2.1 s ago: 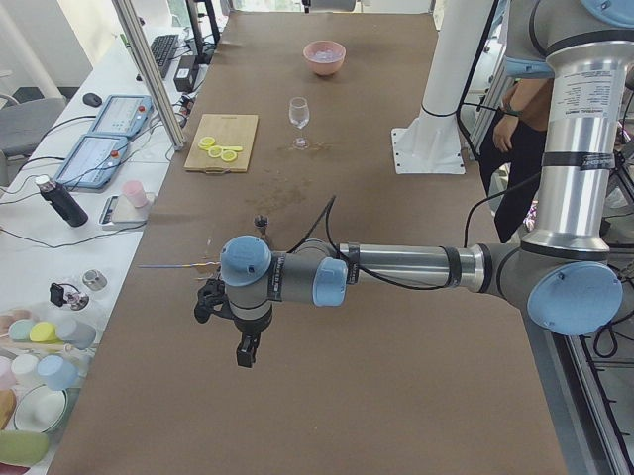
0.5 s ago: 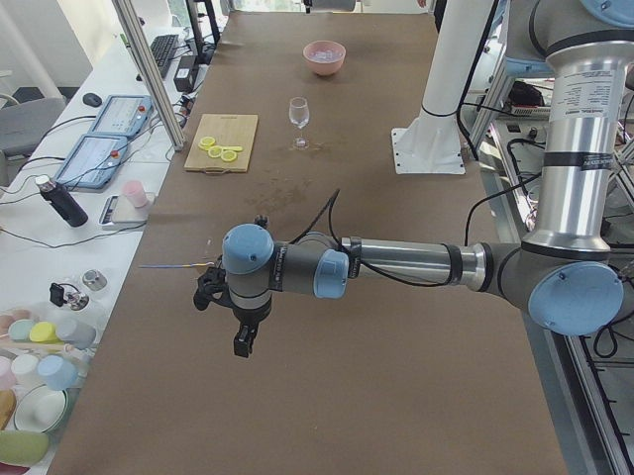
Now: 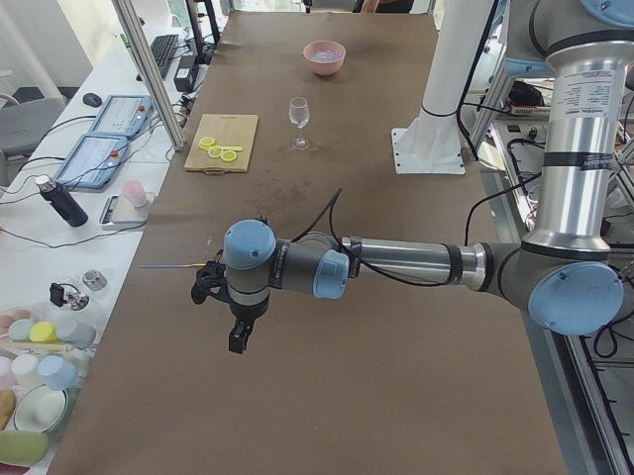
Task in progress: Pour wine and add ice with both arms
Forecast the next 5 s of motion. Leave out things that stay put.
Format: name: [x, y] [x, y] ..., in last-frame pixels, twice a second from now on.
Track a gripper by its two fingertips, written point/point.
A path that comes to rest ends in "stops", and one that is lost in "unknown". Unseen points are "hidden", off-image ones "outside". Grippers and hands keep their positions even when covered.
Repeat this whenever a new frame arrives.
robot's left gripper: [242, 347]/[257, 312] [240, 345]/[255, 311] [235, 341]/[252, 307] [232, 322]/[248, 290] [235, 276]/[249, 246] [250, 239]/[261, 212] [264, 216]/[269, 192] [277, 217]/[279, 191] [283, 224]/[282, 200] [287, 229]/[286, 207] [286, 227]/[285, 206]

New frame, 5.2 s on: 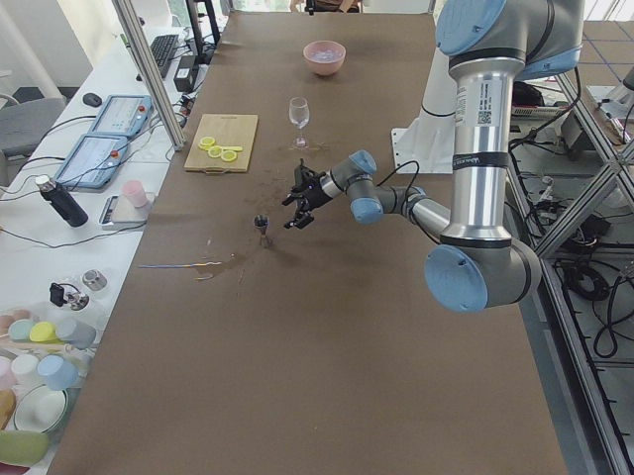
robot's left gripper: [284, 227]/[283, 206] [277, 235]/[274, 214] [272, 236]/[269, 215] [267, 236]/[263, 216] [266, 243]/[262, 223] [265, 244]/[261, 224] [265, 246]/[261, 227] [264, 244]/[260, 225] [263, 245]/[259, 227] [262, 246]/[258, 229] [259, 244]/[256, 231]

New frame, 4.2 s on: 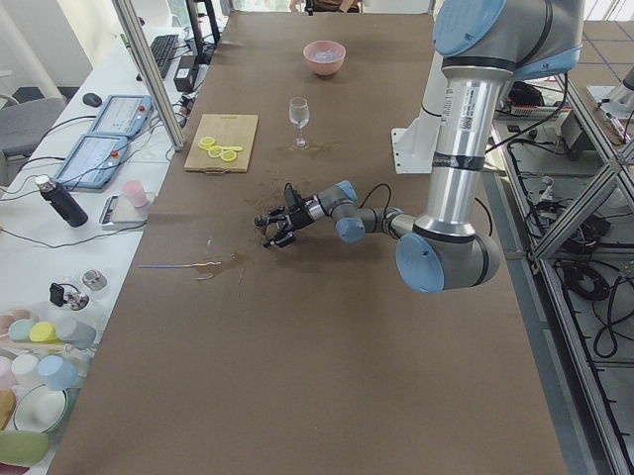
steel jigger: [263, 232] [263, 232] [263, 232] [262, 226] [261, 202] [260, 178] [266, 159] [275, 141] [282, 122] [288, 106] [297, 103]
robot's left gripper: [263, 246]/[259, 228] [261, 245]/[257, 230] [258, 243]/[256, 233] [255, 237]/[254, 233] [250, 213]/[250, 209] [252, 180]/[252, 177] [256, 158]/[257, 155] [268, 146]/[269, 143] [276, 130]/[278, 126] [282, 113]/[284, 110] [291, 110]/[294, 107]

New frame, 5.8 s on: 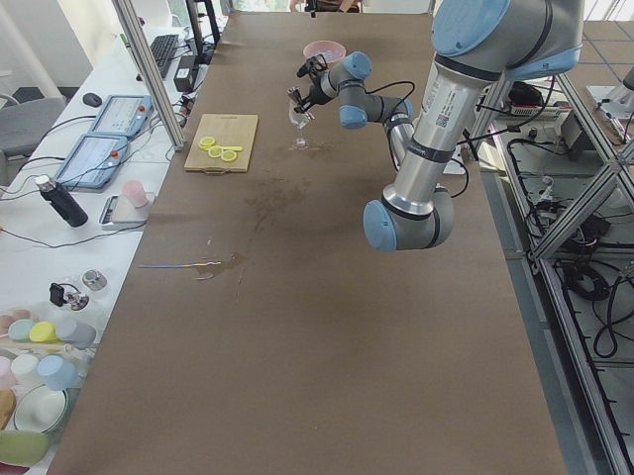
steel jigger: [301, 104] [309, 101] [314, 99] [314, 96] [318, 92] [319, 93] [320, 96] [316, 97] [312, 99] [309, 99] [309, 94]
robot's left gripper: [296, 112]/[299, 109] [305, 109]/[308, 106] [309, 107]/[312, 104] [310, 103]/[313, 101] [313, 101]/[316, 98] [314, 103]/[317, 101] [316, 106]/[319, 104] [308, 110]/[312, 108] [306, 109]/[309, 107] [308, 110]/[311, 108] [312, 104]/[315, 103]

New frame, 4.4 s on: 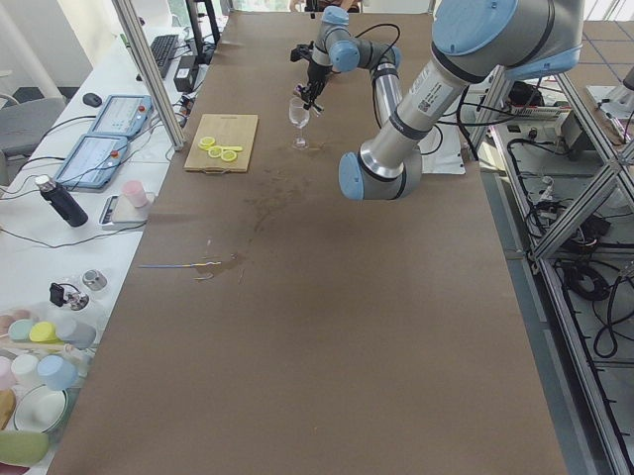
steel jigger: [309, 100] [309, 95] [309, 91] [308, 85] [310, 83] [301, 86] [291, 89] [277, 103] [258, 131] [248, 170] [241, 211]
robot's left gripper: [307, 111]/[310, 109] [311, 105]/[314, 104] [307, 101]/[311, 100] [306, 95]/[310, 95] [309, 94]/[312, 94] [309, 95]/[312, 94] [299, 98]/[302, 96] [271, 111]/[274, 108] [251, 137]/[254, 133] [239, 183]/[243, 179] [234, 219]/[236, 214]
robot's right gripper: [313, 21]/[316, 15] [313, 21]/[316, 15] [313, 21]/[316, 15] [313, 21]/[316, 15] [313, 21]/[316, 16] [312, 21]/[315, 15] [310, 20]/[313, 14] [306, 19]/[308, 13] [304, 17]/[306, 11] stops

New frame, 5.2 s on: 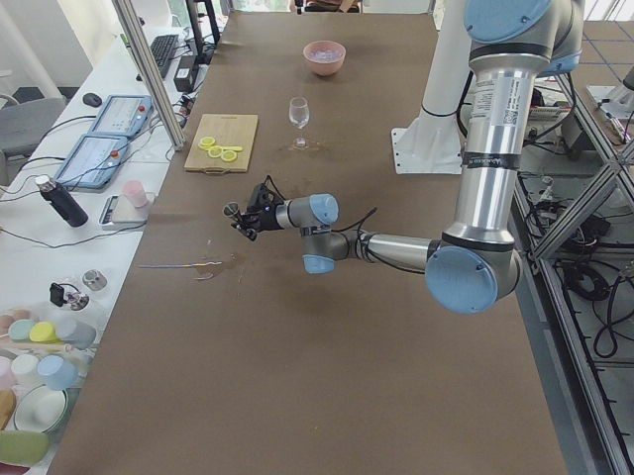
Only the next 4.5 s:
steel jigger: [240, 221] [243, 224] [246, 228] [249, 231] [252, 229] [256, 229] [259, 228] [261, 227] [262, 231] [263, 234]
robot's left gripper: [233, 225]/[236, 220] [244, 228]/[246, 223] [247, 238]/[248, 233] [242, 241]/[243, 235] [248, 237]/[248, 232] [250, 238]/[250, 233] [253, 236]/[254, 231] stops

